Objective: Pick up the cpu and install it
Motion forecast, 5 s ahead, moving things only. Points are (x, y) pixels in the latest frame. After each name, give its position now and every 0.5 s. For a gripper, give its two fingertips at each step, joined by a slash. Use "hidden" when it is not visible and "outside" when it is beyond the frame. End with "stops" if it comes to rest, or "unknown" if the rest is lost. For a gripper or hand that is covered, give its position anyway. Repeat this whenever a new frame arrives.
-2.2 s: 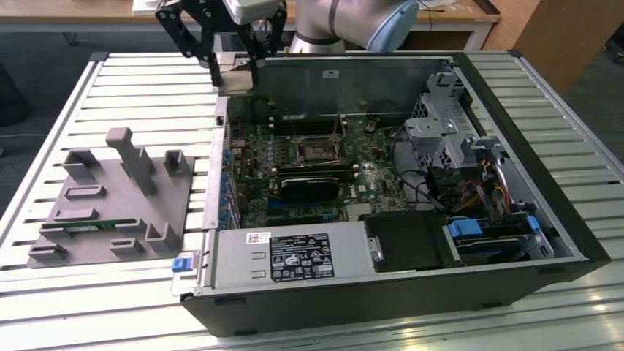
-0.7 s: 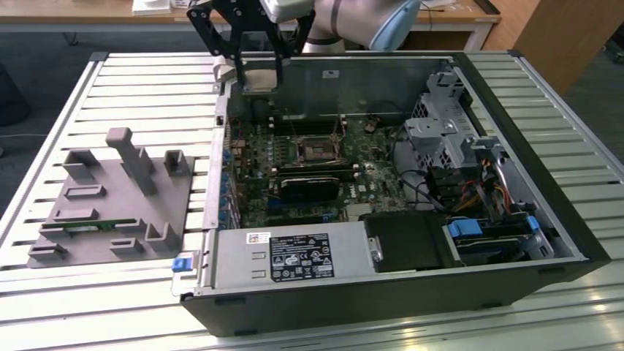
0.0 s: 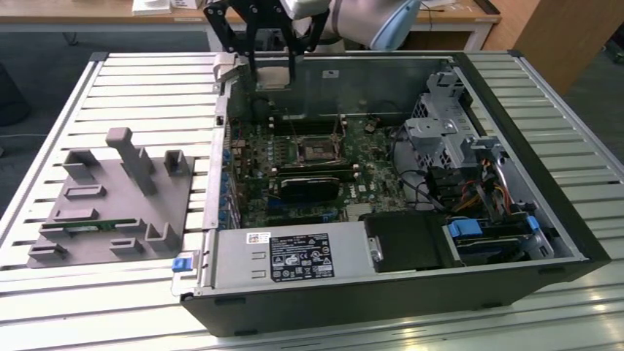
square silver CPU: (273, 77) (282, 75) (293, 73) (304, 71) (318, 70) (329, 68) (341, 67) (347, 66) stops
gripper: (289, 89)/(258, 90) (298, 86)/(267, 87) (308, 84)/(278, 85) (320, 83)/(290, 83) (331, 81)/(302, 81) (342, 79)/(313, 79) (353, 77)/(324, 78) (361, 77)/(332, 77) stops

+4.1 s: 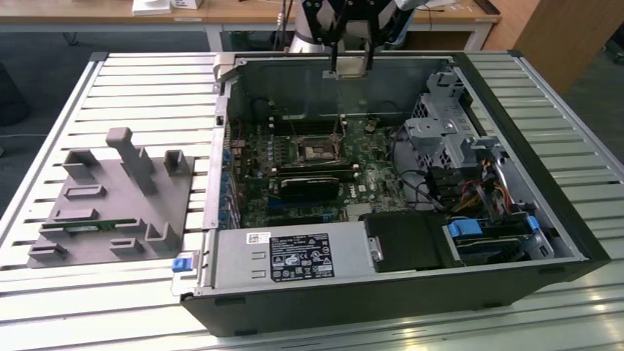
square silver CPU: (351, 66) (348, 67) (346, 67) (343, 68) (341, 68) (341, 70) (340, 71) stops
gripper: (363, 77)/(334, 77) (363, 77)/(334, 77) (363, 78)/(334, 77) (361, 79)/(332, 77) (355, 80)/(326, 78) (355, 82)/(326, 78) (354, 83)/(326, 78) stops

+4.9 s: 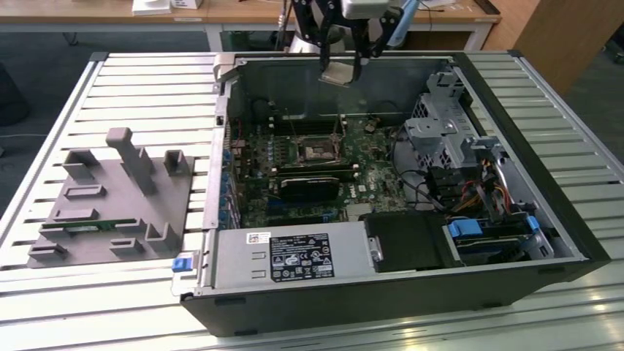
gripper: (353, 87)/(326, 79) (352, 87)/(326, 79) (352, 88)/(326, 79) (351, 89)/(325, 79) (349, 90)/(325, 79) (349, 91)/(325, 79) (348, 92)/(325, 80) (347, 93)/(326, 80) stops

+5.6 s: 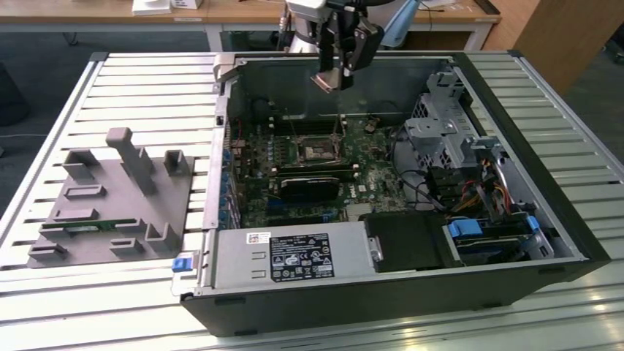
gripper: (343, 97)/(326, 82) (342, 98)/(326, 82) (341, 98)/(327, 82) (339, 99)/(327, 83) (338, 100)/(326, 83) (335, 101)/(325, 84) (333, 103)/(325, 85) (332, 105)/(325, 87) stops

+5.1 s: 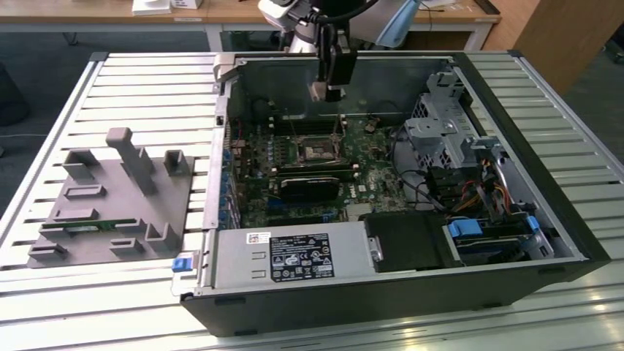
square silver CPU: (325, 91) (325, 93) (325, 95) (325, 98) (325, 100) (324, 102) (324, 104) (324, 106) (323, 108) (323, 111) (322, 113)
gripper: (331, 109)/(325, 92) (331, 111)/(325, 93) (331, 113)/(325, 95) (330, 115)/(325, 97) (330, 117)/(324, 99) (330, 119)/(324, 102) (330, 121)/(324, 103) (329, 123)/(324, 105) (329, 125)/(324, 107) (329, 127)/(323, 110) (328, 130)/(323, 112)

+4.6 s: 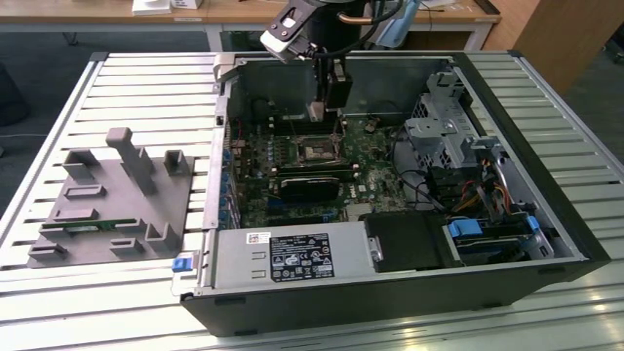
square silver CPU: (323, 111) (322, 113) (321, 115) (320, 117) (319, 119) (318, 121) (318, 123) (318, 124) stops
gripper: (329, 128)/(323, 110) (328, 130)/(323, 113) (327, 133)/(322, 115) (324, 135)/(320, 118) (322, 136)/(319, 119) (322, 138)/(319, 120) (322, 139)/(318, 121) (322, 140)/(318, 123) stops

